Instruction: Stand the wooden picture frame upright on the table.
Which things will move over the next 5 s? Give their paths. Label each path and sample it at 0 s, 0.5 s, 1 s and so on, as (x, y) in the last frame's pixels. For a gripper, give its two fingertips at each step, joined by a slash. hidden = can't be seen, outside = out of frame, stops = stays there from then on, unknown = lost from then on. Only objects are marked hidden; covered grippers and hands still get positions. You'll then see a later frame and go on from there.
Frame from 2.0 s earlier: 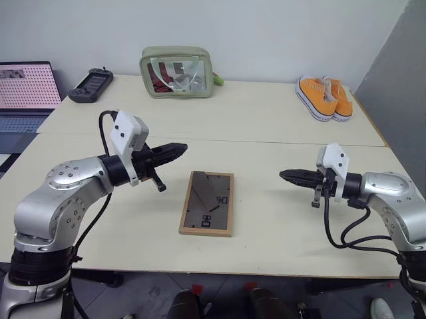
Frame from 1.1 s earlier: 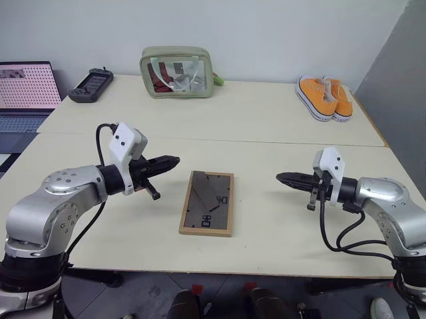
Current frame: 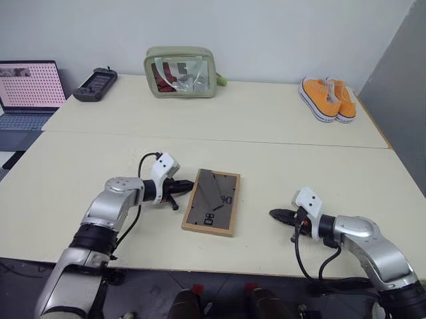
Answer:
left gripper: (195, 185)/(194, 183) (187, 200)/(186, 201) (183, 199)/(182, 201) (189, 203)/(184, 205) (190, 207)/(185, 209) (195, 209)/(187, 212) (197, 209)/(189, 212) (194, 214)/(187, 216) (188, 229)/(183, 232) (193, 217)/(186, 221) (197, 213)/(188, 217)
right gripper: (269, 213)/(270, 211) (268, 207)/(270, 205) (262, 200)/(263, 198) (261, 199)/(262, 197) (260, 198)/(261, 196) (245, 193)/(246, 191) (230, 189)/(232, 187) (264, 197)/(265, 195) (260, 204)/(261, 202) (246, 203)/(248, 202) (226, 193)/(228, 192)

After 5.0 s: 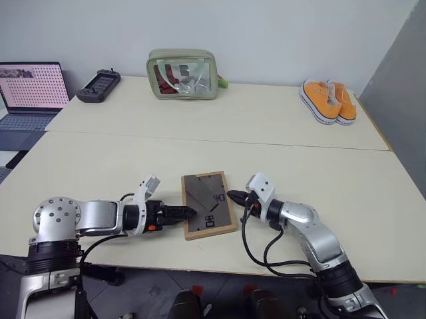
wooden picture frame: (208, 205) (207, 205) (204, 204) (197, 201) (197, 198) (200, 185) (193, 152) (197, 131) (215, 124) (228, 128) (223, 125)
left gripper: (197, 213)/(188, 217) (197, 212)/(188, 216) (197, 211)/(188, 216) (196, 209)/(189, 214) (195, 206)/(189, 211) (192, 192)/(187, 197) (185, 160)/(183, 164) (189, 141)/(186, 144) (202, 138)/(197, 137) (213, 142)/(207, 139) (211, 138)/(205, 135)
right gripper: (226, 193)/(228, 192) (228, 200)/(229, 198) (227, 201)/(228, 199) (221, 195)/(222, 193) (221, 194)/(222, 192) (229, 192)/(230, 190) (250, 182)/(251, 180) (260, 164)/(263, 161) (242, 130)/(254, 119) (228, 121)/(243, 110) (228, 119)/(243, 110)

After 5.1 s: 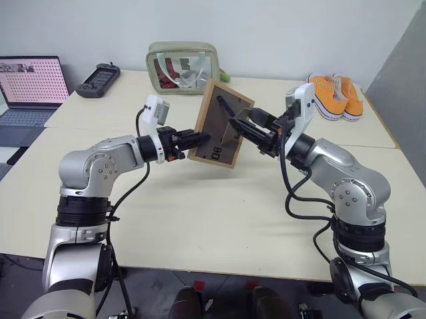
wooden picture frame: (222, 124) (236, 124) (229, 133) (230, 160) (229, 160) (231, 160) (232, 161) (235, 160) (237, 156) (230, 163) (226, 160)
left gripper: (210, 136)/(204, 134) (224, 136)/(217, 133) (218, 142)/(212, 142) (217, 163)/(212, 164) (217, 163)/(211, 165) (218, 163)/(213, 165) (220, 163)/(215, 164) (222, 161)/(216, 162) (222, 158)/(217, 160) (226, 158)/(216, 163) (202, 146)/(194, 147)
right gripper: (228, 119)/(243, 110) (254, 140)/(268, 126) (285, 156)/(294, 138) (271, 169)/(273, 153) (273, 155)/(277, 141) (269, 154)/(273, 137) (265, 152)/(268, 133) (263, 152)/(262, 135) (263, 150)/(260, 136) (258, 154)/(255, 142) (253, 155)/(251, 144)

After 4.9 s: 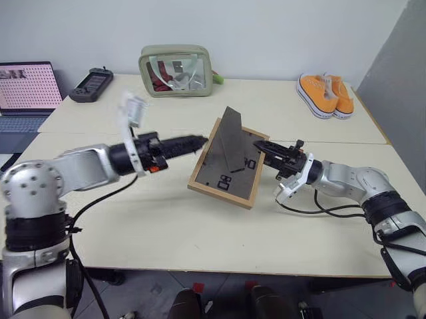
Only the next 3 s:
wooden picture frame: (228, 163) (218, 151) (220, 138) (224, 144) (227, 151) (227, 156) (227, 156)
left gripper: (208, 140)/(202, 144) (178, 174)/(163, 160) (178, 192)/(163, 175) (175, 187)/(159, 170) (171, 181)/(156, 165) (174, 177)/(159, 162) (182, 173)/(166, 159)
right gripper: (256, 154)/(253, 143) (241, 160)/(242, 147) (226, 168)/(234, 159) (226, 175)/(235, 165) (225, 183)/(236, 170) (238, 188)/(250, 173) (265, 194)/(277, 174)

